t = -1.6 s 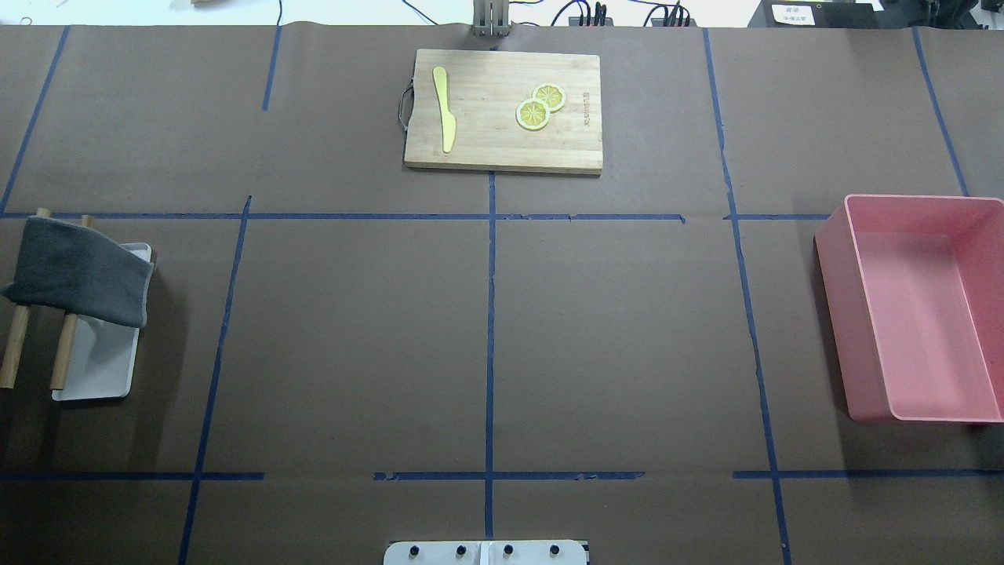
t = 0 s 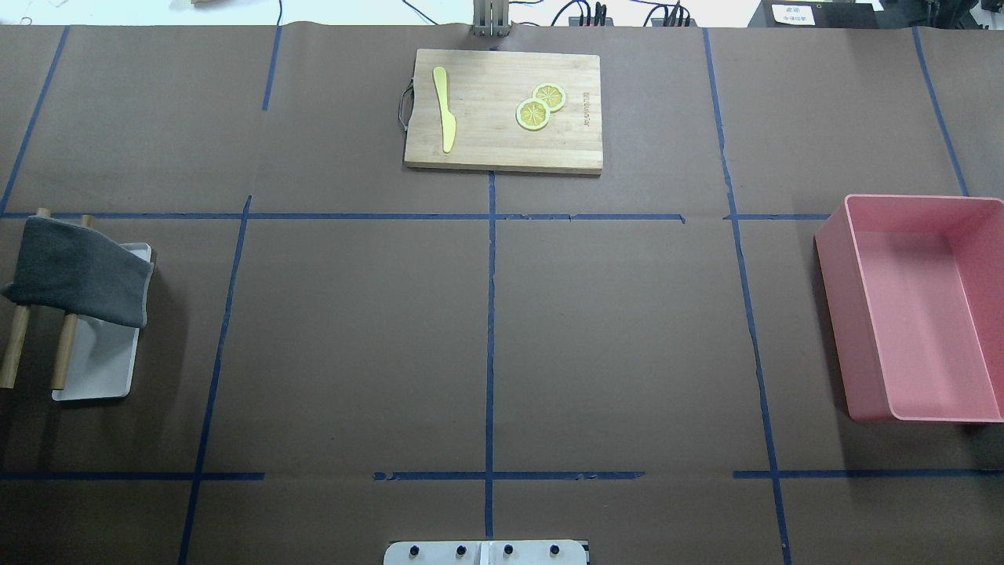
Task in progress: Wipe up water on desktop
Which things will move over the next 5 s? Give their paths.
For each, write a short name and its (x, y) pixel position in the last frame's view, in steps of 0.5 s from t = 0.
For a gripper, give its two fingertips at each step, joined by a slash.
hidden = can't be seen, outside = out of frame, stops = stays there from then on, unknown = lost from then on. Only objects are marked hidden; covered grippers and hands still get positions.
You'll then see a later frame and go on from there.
dark grey cloth: (82, 272) (82, 272) (82, 272) (80, 271) (78, 270) (75, 271) (67, 268) (57, 261) (67, 242) (115, 199) (163, 157)
robot's left gripper: outside outside/(27, 262) outside/(27, 269) outside/(26, 270) (6, 277)/(20, 273) (11, 275)/(14, 274) (12, 276)/(14, 275) outside outside outside (95, 102)/(98, 100)

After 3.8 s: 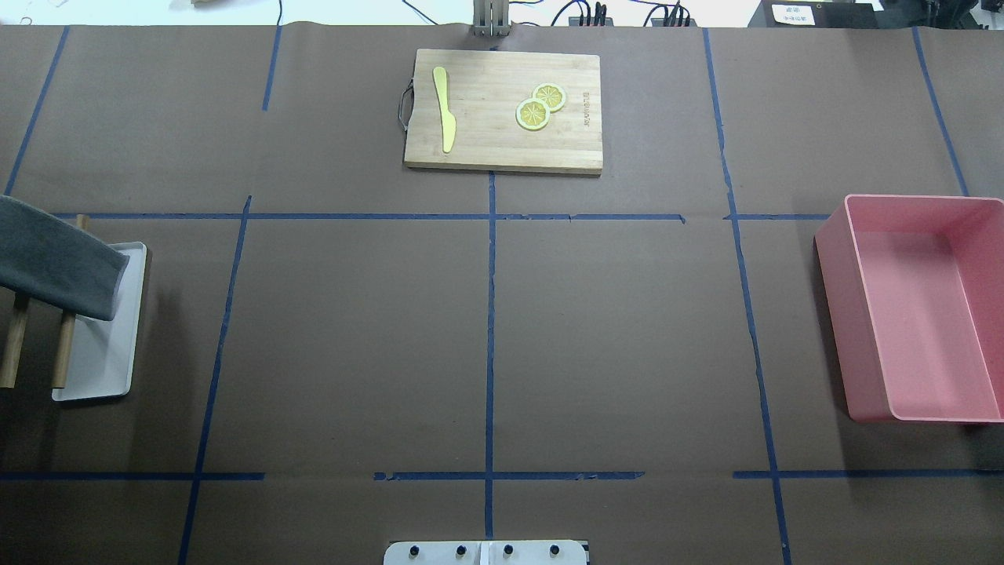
dark grey cloth: (50, 257) (98, 215) (146, 172) (185, 137) (253, 174) (314, 168) (344, 179) (471, 208) (510, 226) (514, 233) (518, 239)
robot's left gripper: outside outside (45, 106)/(47, 104) (164, 118)/(167, 116) (243, 151)/(245, 149) (290, 143)/(292, 141) (358, 156)/(359, 153) (441, 176)/(443, 174) (488, 198)/(489, 195) (497, 208)/(498, 205) (497, 209)/(499, 206)
robot's right gripper: outside outside outside (930, 151)/(984, 133) (684, 136)/(738, 111) (567, 188)/(622, 154) (534, 223)/(589, 186) (520, 251)/(574, 210) (510, 276)/(564, 234) (502, 285)/(556, 242) (506, 277)/(544, 247)

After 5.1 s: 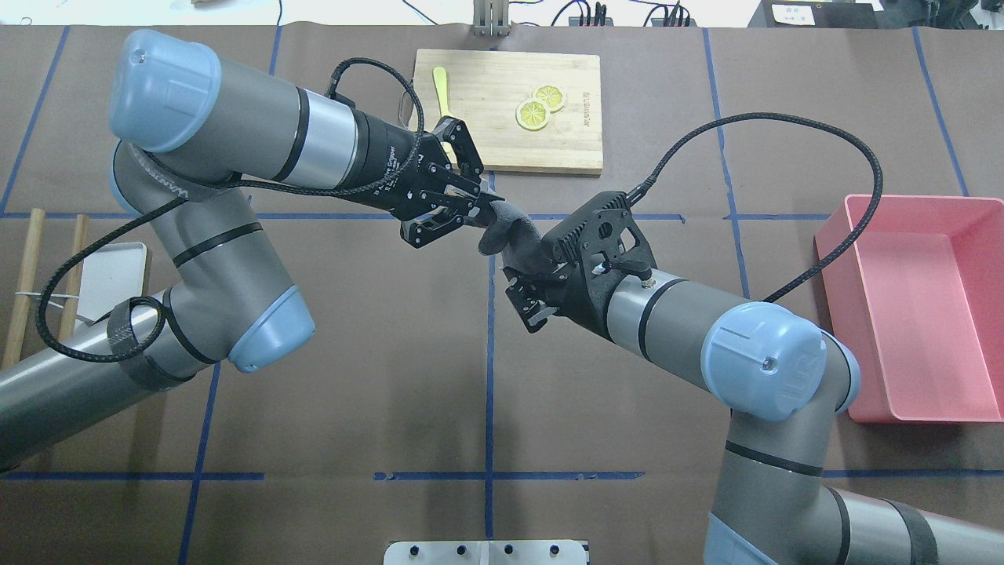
dark grey cloth: (519, 240) (515, 246) (511, 252) (508, 257) (518, 262) (539, 266) (636, 289) (676, 328) (710, 329) (729, 343) (746, 388)
robot's left gripper: (497, 209)/(499, 206) (497, 209)/(499, 206) (498, 211)/(499, 207) (483, 244)/(510, 182) (473, 247)/(505, 175) (412, 215)/(446, 141) (257, 150)/(295, 74) (109, 108)/(143, 29) outside outside outside
robot's right gripper: (509, 273)/(539, 250) (522, 262)/(523, 261) (522, 261)/(523, 260) (521, 261)/(523, 260) (525, 259)/(526, 258) (547, 263)/(549, 261) (627, 282)/(629, 281) (690, 322)/(692, 321) (725, 321)/(727, 320) (745, 330)/(747, 330) (760, 378)/(762, 377)

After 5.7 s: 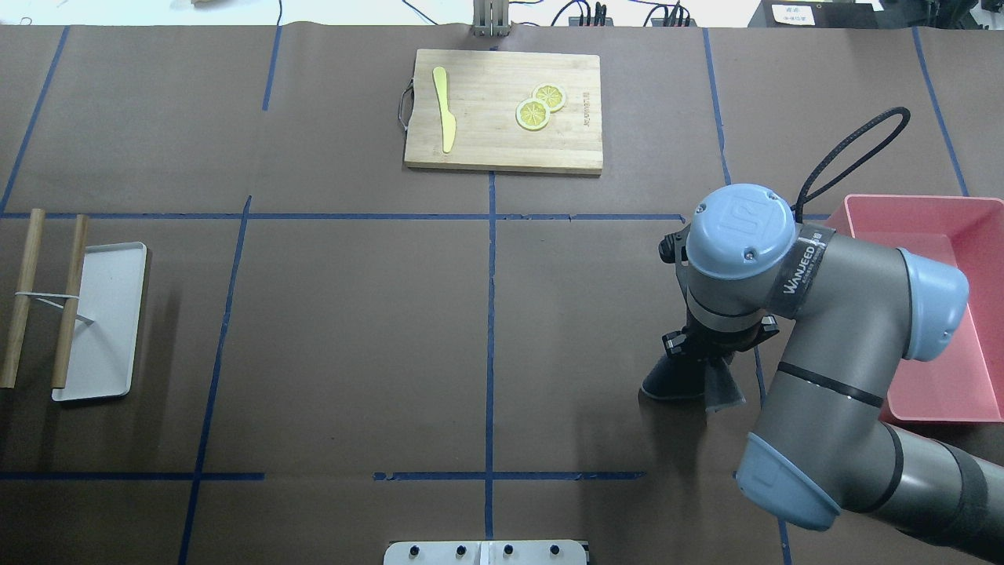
dark grey cloth: (692, 377) (676, 318) (684, 272) (676, 279) (654, 332) (630, 393) (634, 378) (657, 315) (699, 236) (738, 216) (832, 235)
robot's right gripper: (703, 347)/(705, 346) (680, 289)/(681, 289) (700, 246)/(702, 246) (680, 253)/(682, 253) (643, 298)/(645, 298) (604, 378)/(606, 378) (620, 363)/(621, 363) (681, 282)/(683, 281) (724, 221)/(726, 221) (760, 204)/(762, 204) (845, 223)/(847, 223)

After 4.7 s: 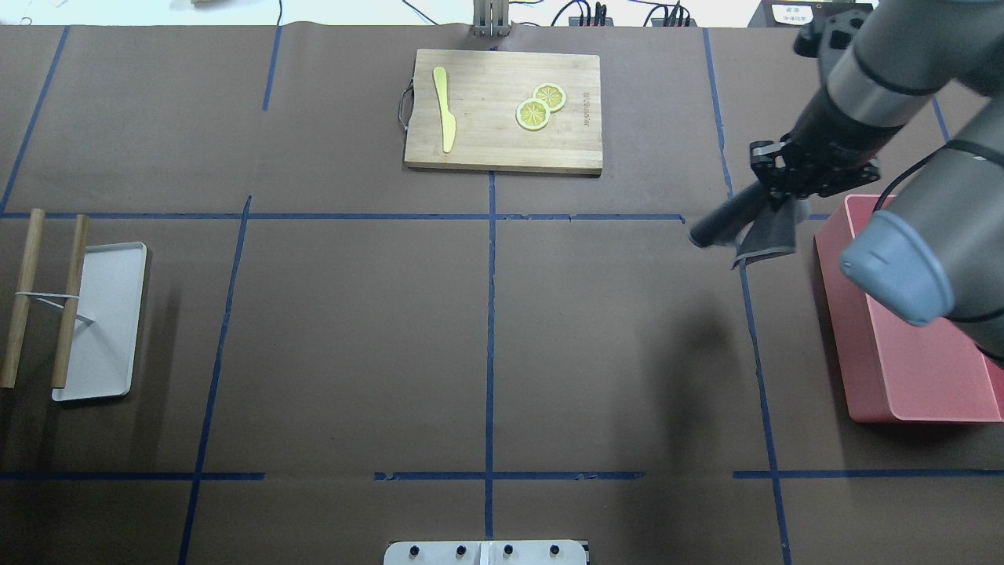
dark grey cloth: (751, 223) (873, 241) (965, 260) (949, 285) (908, 308) stops
robot's right gripper: (788, 209)/(790, 209) (888, 230)/(890, 230) outside outside outside outside outside outside outside outside outside

